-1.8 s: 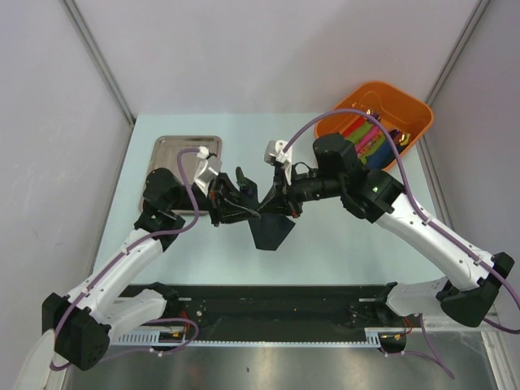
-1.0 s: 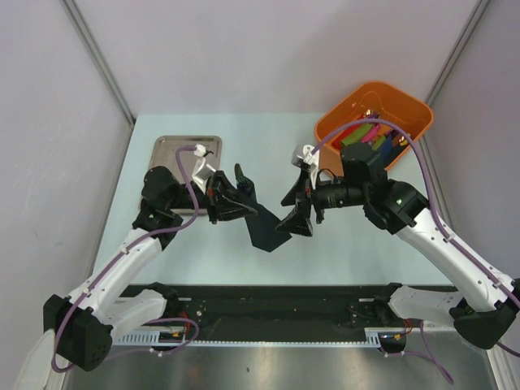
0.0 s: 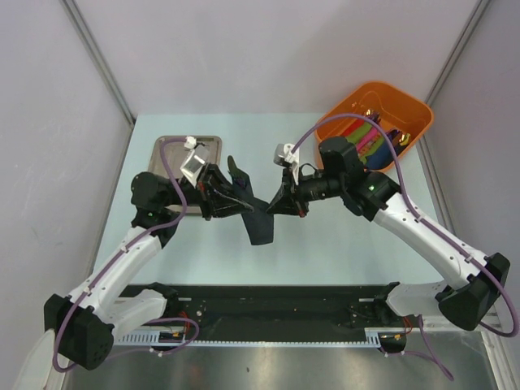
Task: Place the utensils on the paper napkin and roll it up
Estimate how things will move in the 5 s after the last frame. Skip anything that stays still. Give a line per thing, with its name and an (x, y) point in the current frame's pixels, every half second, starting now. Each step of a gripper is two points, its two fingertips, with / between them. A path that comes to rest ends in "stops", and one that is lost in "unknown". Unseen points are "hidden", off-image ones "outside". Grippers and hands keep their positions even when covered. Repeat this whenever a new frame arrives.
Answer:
dark napkin roll with utensils: (253, 207) (254, 203) (259, 182) (253, 171) (253, 171) (253, 170) (253, 170) (253, 168) (253, 169) (253, 168) (257, 159)
robot's left gripper: (255, 204)/(255, 207) (258, 204)/(257, 206) (252, 164)/(253, 165) (248, 161)/(249, 162) (254, 162)/(255, 163) (253, 162)/(253, 162) (249, 161)/(250, 161) (253, 159)/(254, 160) (255, 160)/(255, 161) (255, 161)/(255, 161) (247, 161)/(251, 169)
robot's right gripper: (267, 210)/(267, 210) (263, 208)/(264, 203) (290, 169)/(302, 159) (259, 183)/(273, 168) (248, 188)/(256, 176) (254, 191)/(265, 176) (273, 173)/(285, 160) (256, 181)/(266, 169) (252, 188)/(255, 181) (251, 187)/(251, 187) (253, 177)/(253, 177)

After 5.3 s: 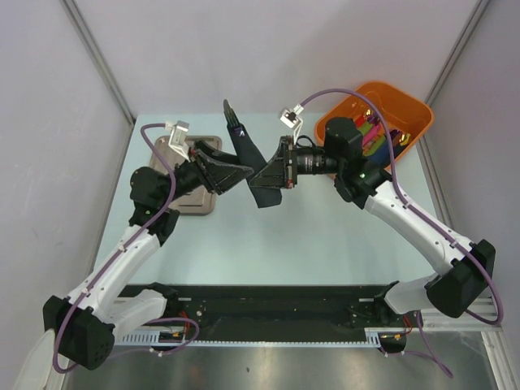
dark napkin roll with utensils: (253, 161) (252, 164) (252, 165) (253, 161) (254, 159) (255, 156) (269, 145) (332, 114) (354, 116) (362, 120) (357, 115)
robot's left gripper: (250, 160)/(253, 167) (254, 165)/(254, 165) (254, 166)/(254, 166) (256, 160)/(256, 160) (257, 157)/(257, 157) (258, 155)/(258, 155) (252, 150)/(258, 154) (223, 149)/(238, 161) (214, 155)/(233, 169) (209, 153)/(231, 164) (205, 149)/(226, 157)
robot's right gripper: (250, 182)/(250, 182) (247, 187)/(247, 186) (267, 176)/(273, 166) (265, 182)/(274, 170) (252, 177)/(258, 169) (254, 170)/(254, 170) (265, 160)/(265, 160) (326, 127)/(326, 127) (357, 125)/(357, 125) (358, 127)/(358, 127) (350, 121)/(350, 121)

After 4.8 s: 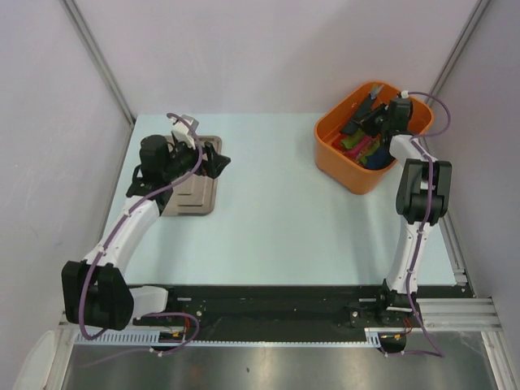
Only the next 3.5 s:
dark napkin roll with utensils: (361, 114) (351, 118) (354, 127) stops
robot's left gripper: (207, 150)/(229, 158) (203, 147)/(224, 153) (205, 143)/(225, 149) (205, 140)/(225, 146) (205, 140)/(225, 146) (203, 140)/(223, 145) (199, 140)/(220, 143) (185, 128)/(209, 128)
robot's right gripper: (355, 120)/(355, 120) (347, 123)/(347, 123) (350, 130)/(350, 130) (351, 130)/(354, 134) (350, 129)/(355, 135) (352, 124)/(359, 133) (353, 109)/(367, 125) (353, 108)/(373, 118)

